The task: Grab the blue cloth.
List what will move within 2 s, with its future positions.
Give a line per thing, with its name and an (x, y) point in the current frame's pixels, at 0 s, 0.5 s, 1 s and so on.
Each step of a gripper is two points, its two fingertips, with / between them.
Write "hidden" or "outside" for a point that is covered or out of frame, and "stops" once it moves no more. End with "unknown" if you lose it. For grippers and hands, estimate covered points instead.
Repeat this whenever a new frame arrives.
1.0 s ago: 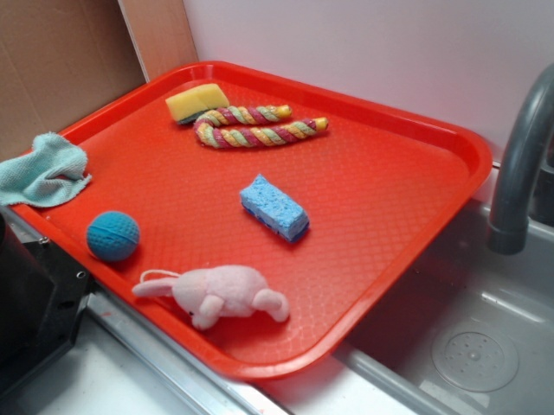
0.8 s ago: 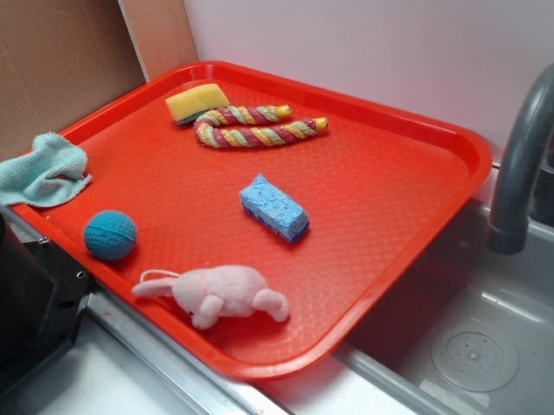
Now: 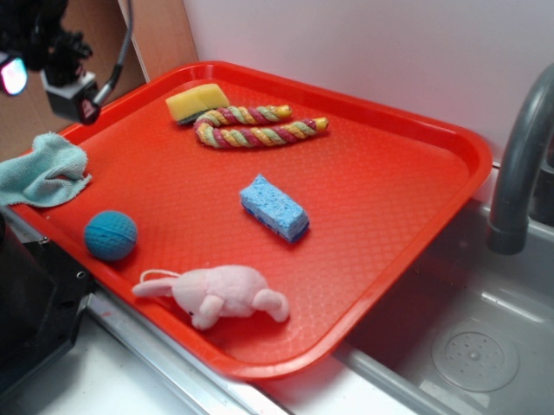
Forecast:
light blue cloth: (43, 171) (43, 171) (47, 183) (50, 174) (64, 120)
robot's right gripper: (12, 90)/(75, 112) (10, 149)/(64, 157) (51, 180)/(93, 191) (52, 205)/(71, 213) (116, 74)/(130, 77)

